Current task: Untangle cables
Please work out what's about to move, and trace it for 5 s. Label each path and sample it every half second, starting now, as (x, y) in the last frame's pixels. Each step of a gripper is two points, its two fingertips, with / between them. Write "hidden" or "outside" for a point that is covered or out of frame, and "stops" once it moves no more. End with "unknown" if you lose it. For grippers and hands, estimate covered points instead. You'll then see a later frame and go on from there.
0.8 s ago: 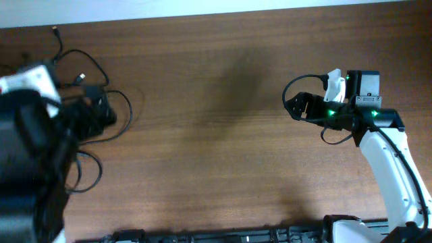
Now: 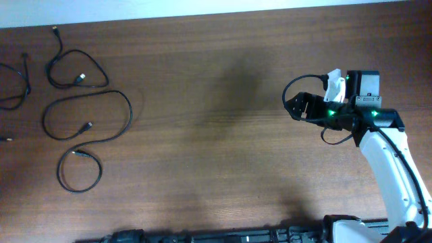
robot's left gripper: outside outside/(106, 234) (92, 161)/(128, 149) (111, 145)/(148, 144) (107, 146)/(144, 143) stops
robot's right gripper: (286, 105)/(312, 112) (286, 105)/(312, 112) (286, 105)/(312, 112) (286, 105)/(312, 112) (286, 105)/(311, 112) (286, 105)/(312, 112) (292, 125)/(321, 122) (307, 127)/(342, 119) (313, 128)/(344, 131) (312, 130)/(348, 129) (312, 130)/(348, 129)

